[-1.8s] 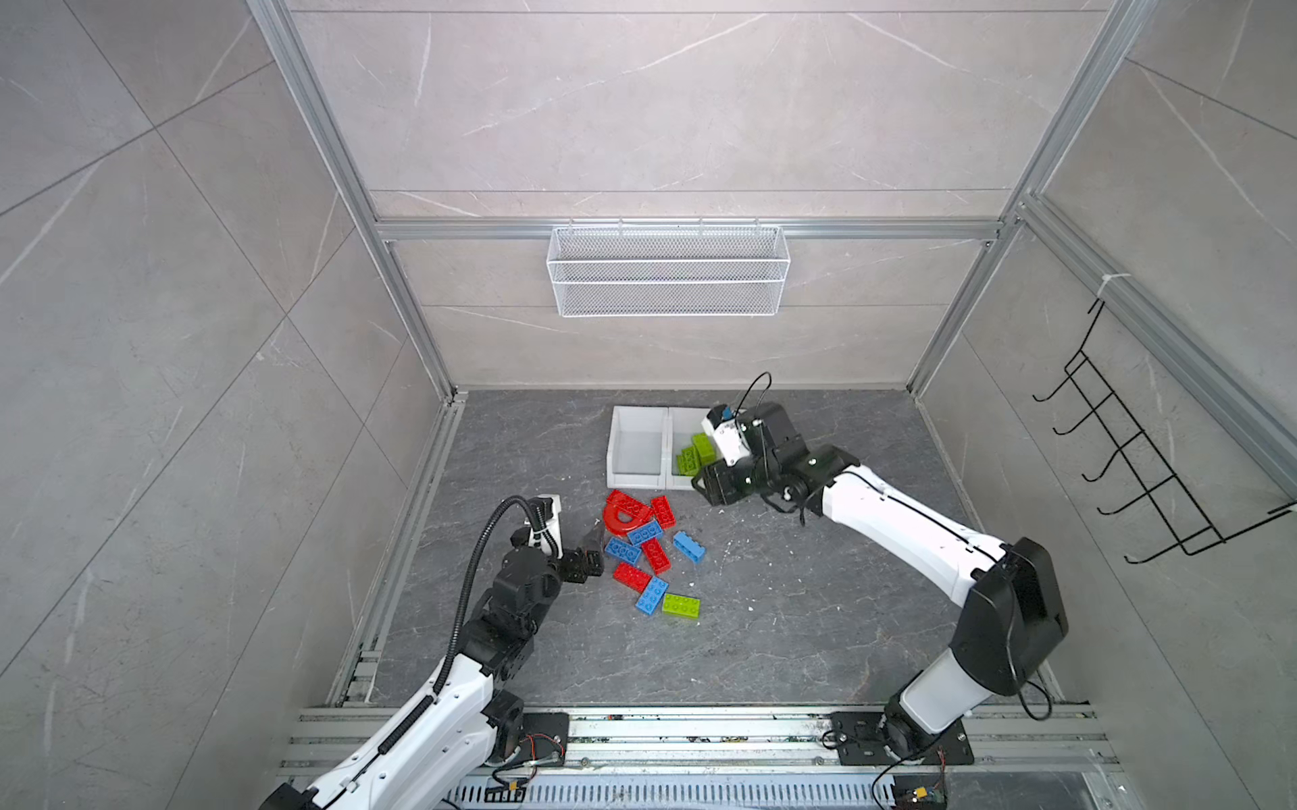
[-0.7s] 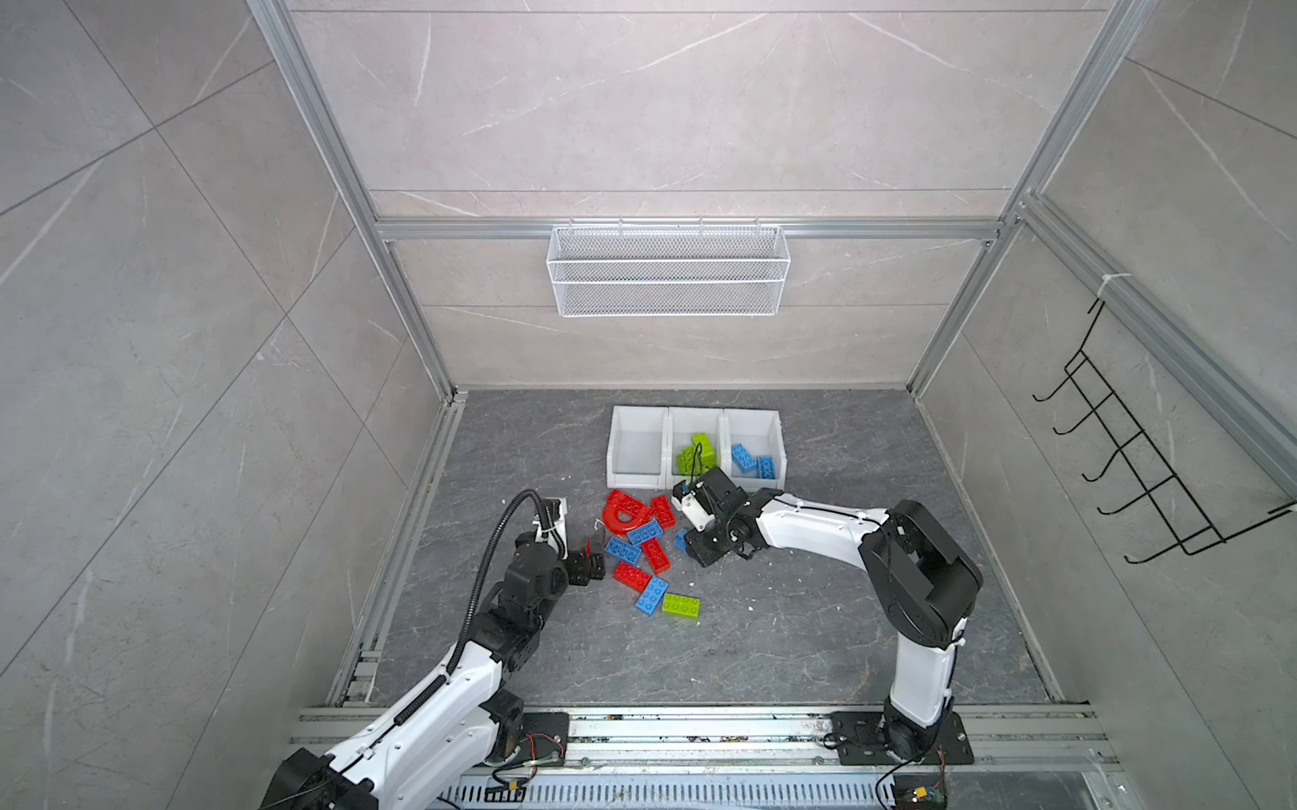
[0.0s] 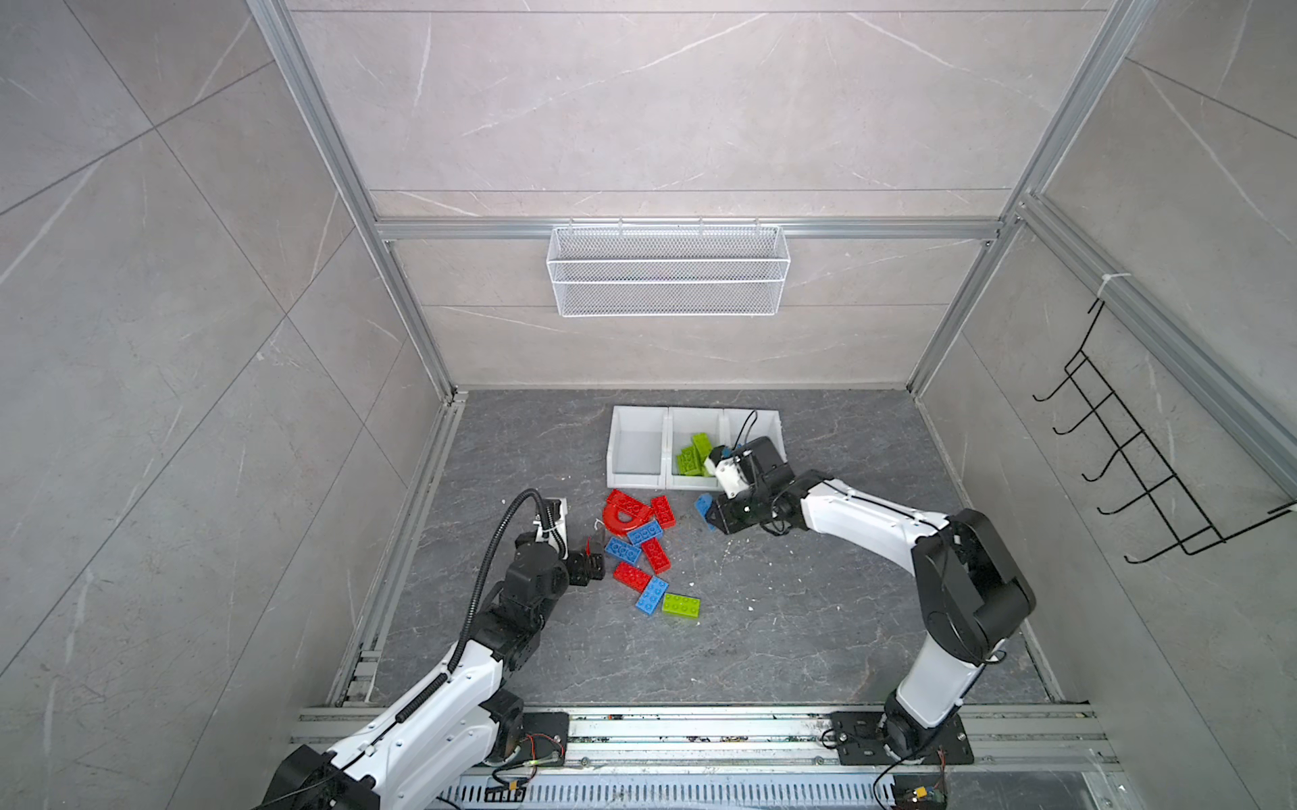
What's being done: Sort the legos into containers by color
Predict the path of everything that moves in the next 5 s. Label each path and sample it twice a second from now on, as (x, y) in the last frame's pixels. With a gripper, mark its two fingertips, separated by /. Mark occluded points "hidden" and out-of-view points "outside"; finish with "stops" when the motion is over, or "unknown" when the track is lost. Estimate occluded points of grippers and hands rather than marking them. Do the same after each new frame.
blue lego brick: (709, 510) (754, 458) (763, 443) hidden (762, 443) (762, 443) (762, 443) (762, 443) hidden hidden (762, 443)
green lego brick: (681, 605) (681, 605) (681, 605) (681, 605) (681, 605) (681, 605) (681, 605) (685, 592) (695, 536) (699, 455) (697, 440)
right gripper: (707, 510)/(717, 529) (754, 456)/(756, 474) (759, 434)/(762, 454) (722, 466)/(734, 490) (689, 553)/(697, 574) (675, 597)/(678, 618) (676, 599)/(677, 618) (684, 586)/(681, 604) (695, 529)/(694, 548) (701, 448)/(701, 467) (694, 428)/(695, 448)

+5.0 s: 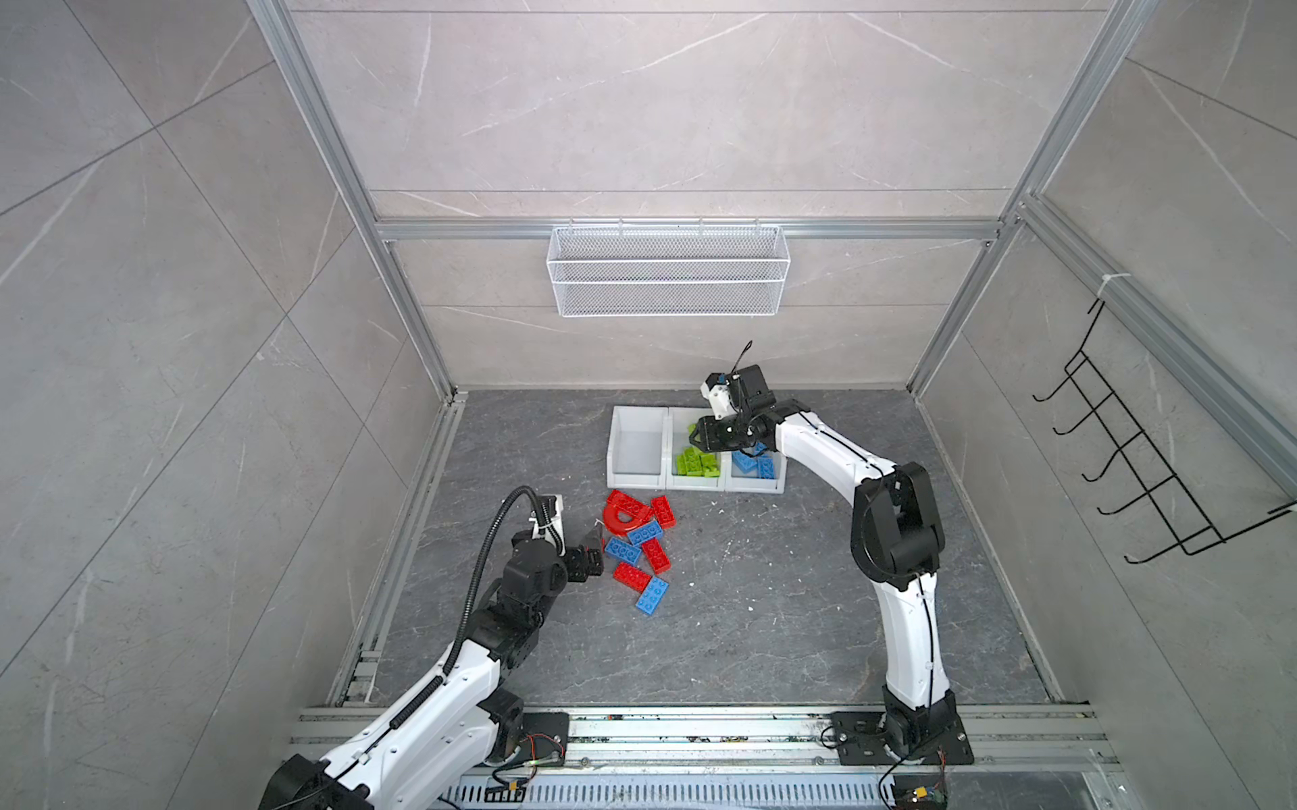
small red lego brick: (596, 551) (596, 551) (596, 551) (596, 551) hidden hidden hidden hidden hidden (642, 462) (642, 462)
left gripper: (600, 549)/(602, 571) (608, 539)/(606, 563) (612, 553)/(610, 579) (606, 555)/(604, 585) (612, 549)/(610, 571) (614, 555)/(610, 577) (606, 547)/(602, 571) (648, 458)/(644, 484) (644, 445)/(638, 472) (636, 471)/(632, 500) (622, 573)/(616, 603)
right gripper: (693, 427)/(695, 448) (709, 454)/(719, 478) (730, 494)/(750, 529) stops

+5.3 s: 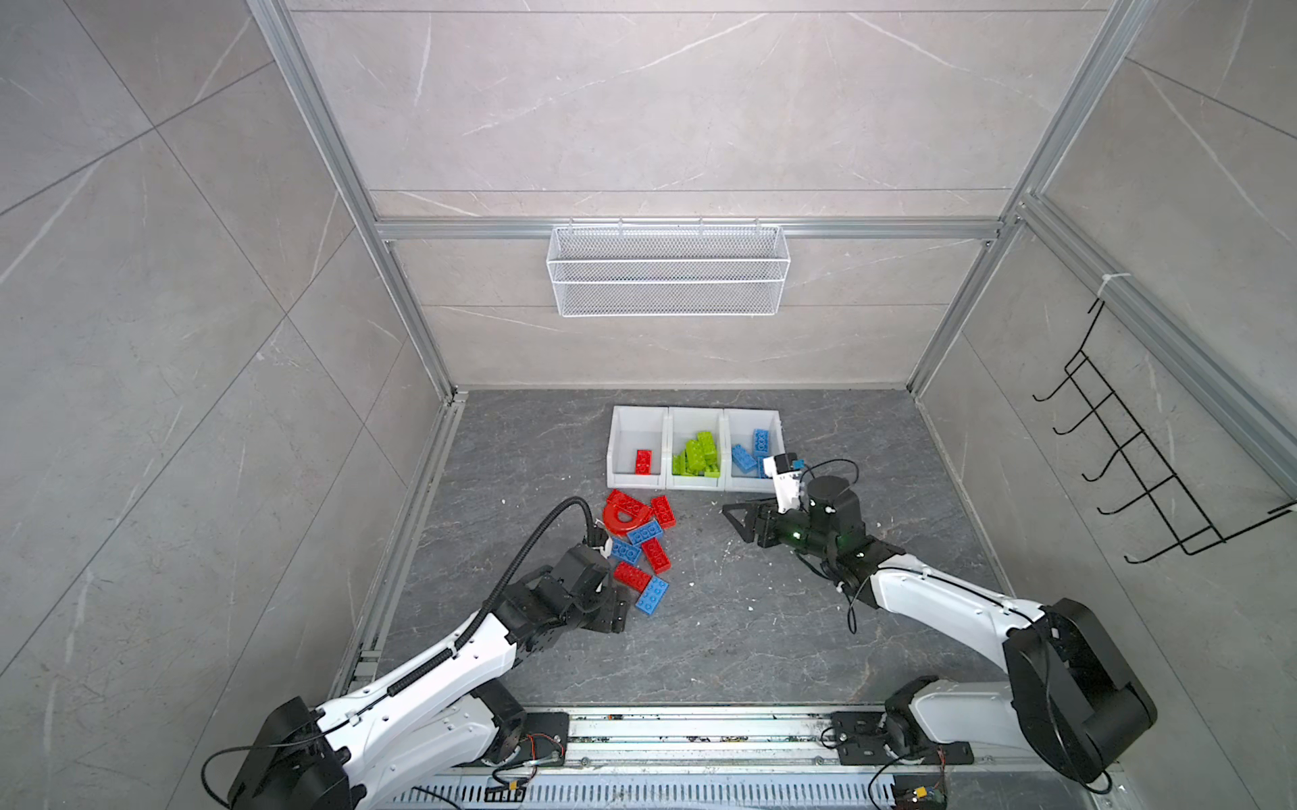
blue lego brick: (651, 595) (651, 595) hidden hidden hidden hidden hidden hidden (735, 489) (750, 443) (748, 460)
left gripper: (628, 599)/(622, 630) (580, 520)/(588, 555) stops
right gripper: (722, 506)/(744, 541) (655, 597)/(671, 624) (626, 614)/(642, 644) (628, 611)/(644, 641) (629, 608)/(645, 638) (633, 605)/(648, 634) (647, 602)/(658, 624) (687, 564)/(697, 587) (730, 493)/(739, 517) (747, 433)/(753, 454) (742, 434)/(748, 456)

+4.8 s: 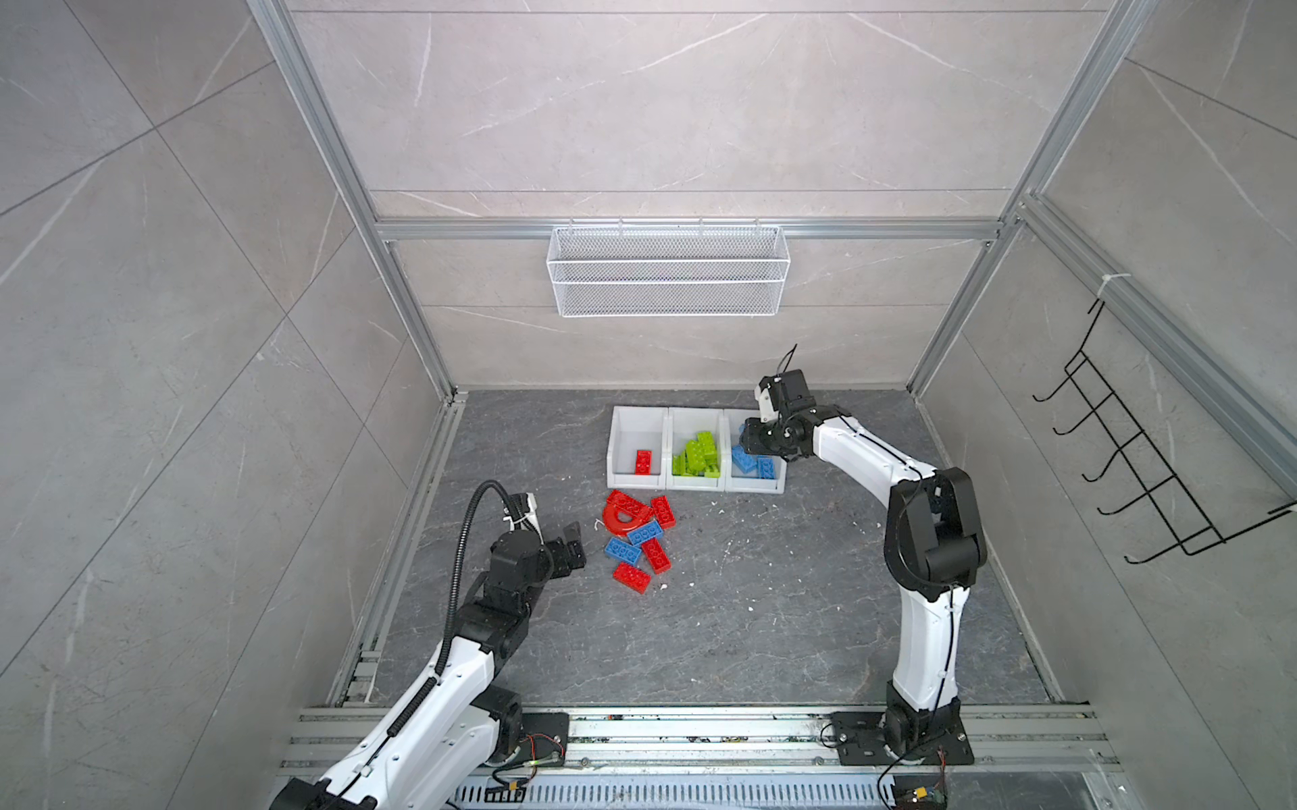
red lego brick: (655, 555) (655, 555) (655, 555) (655, 555) hidden hidden (679, 506) (671, 475) (659, 445) (641, 435) (631, 448)
right gripper: (742, 431)/(748, 454) (721, 457)/(732, 482) (676, 512)/(693, 539) (650, 547)/(666, 573) (644, 554)/(658, 576) (654, 558)/(666, 582) (670, 522)/(681, 547) (667, 479)/(680, 503) (655, 448)/(668, 471) (638, 431)/(648, 454) (633, 436)/(641, 460)

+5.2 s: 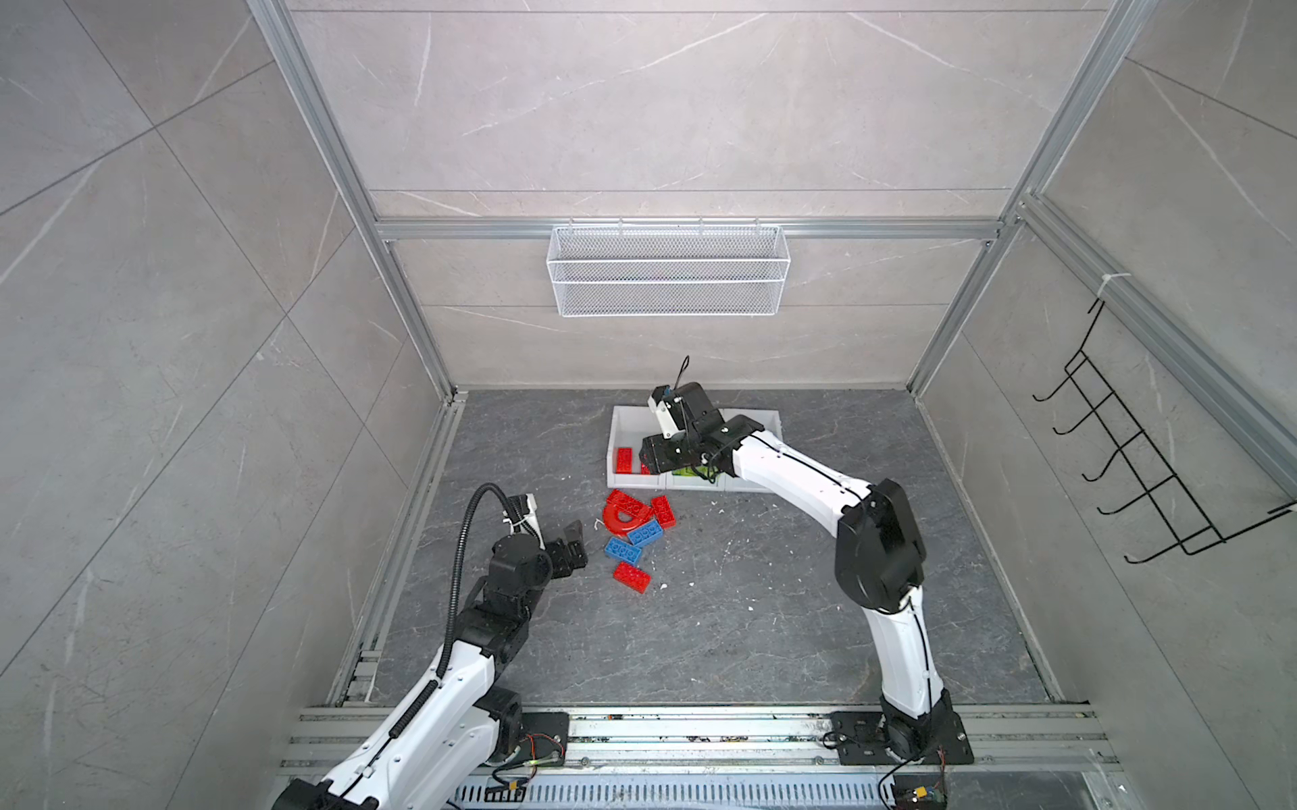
red lego brick: (663, 510) (663, 510) (663, 510) (661, 511) (671, 515) (678, 513) (661, 468) (644, 455) stops
right gripper: (642, 448)/(651, 472) (667, 492)/(677, 516) (659, 498)/(669, 520) (655, 499)/(665, 521) (668, 505)/(677, 528) (677, 505)/(685, 528) (661, 460)/(669, 486) (640, 440)/(650, 464) (640, 446)/(649, 470) (642, 537)/(662, 561) (636, 573)/(657, 596)

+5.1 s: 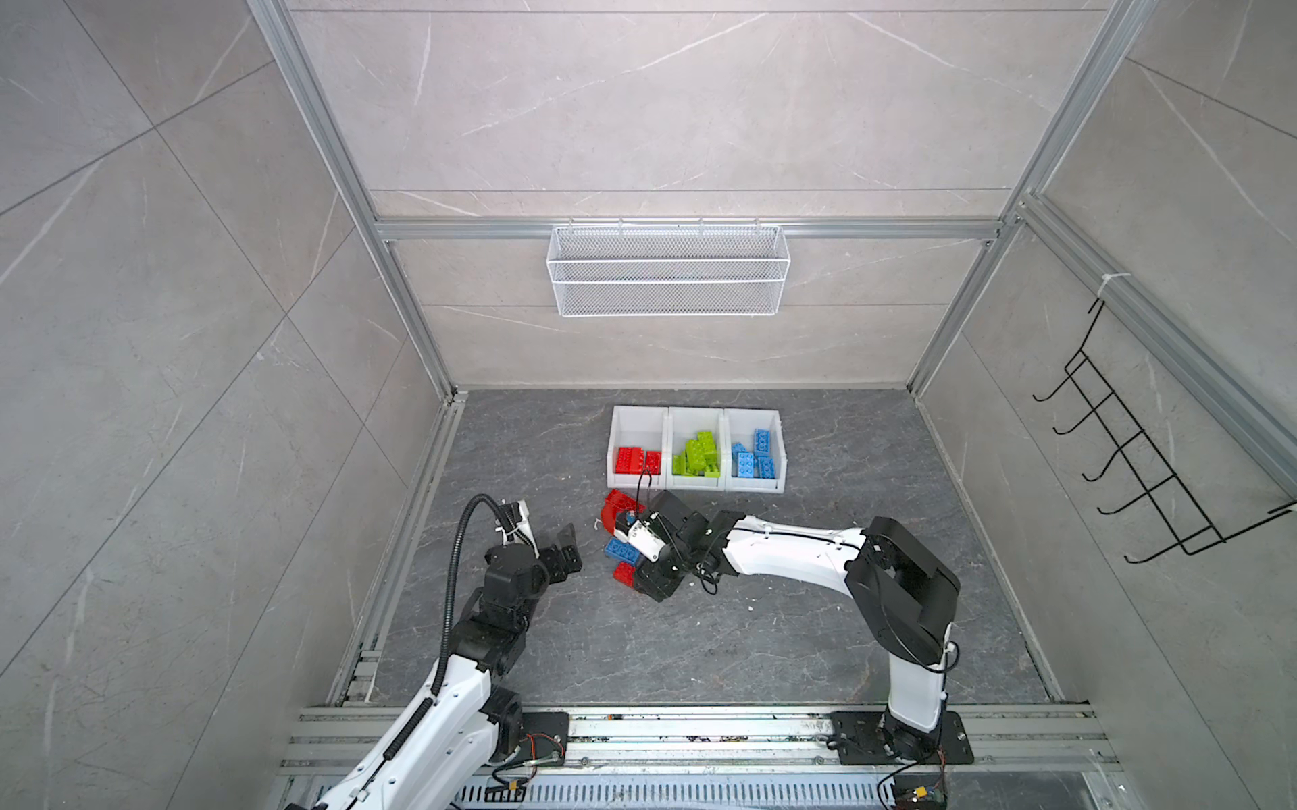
red lego brick: (630, 577) (630, 577) (632, 579) (645, 523) (631, 456) (637, 441) hidden (646, 452) stops
right gripper: (634, 577)/(655, 599) (629, 575)/(649, 594) (630, 580)/(650, 599) (639, 525)/(663, 545) (628, 460)/(647, 481) (630, 436)/(641, 458) (638, 454)/(649, 478) (638, 513)/(650, 537) (635, 525)/(647, 547) (649, 527)/(661, 551) (650, 536)/(666, 558)

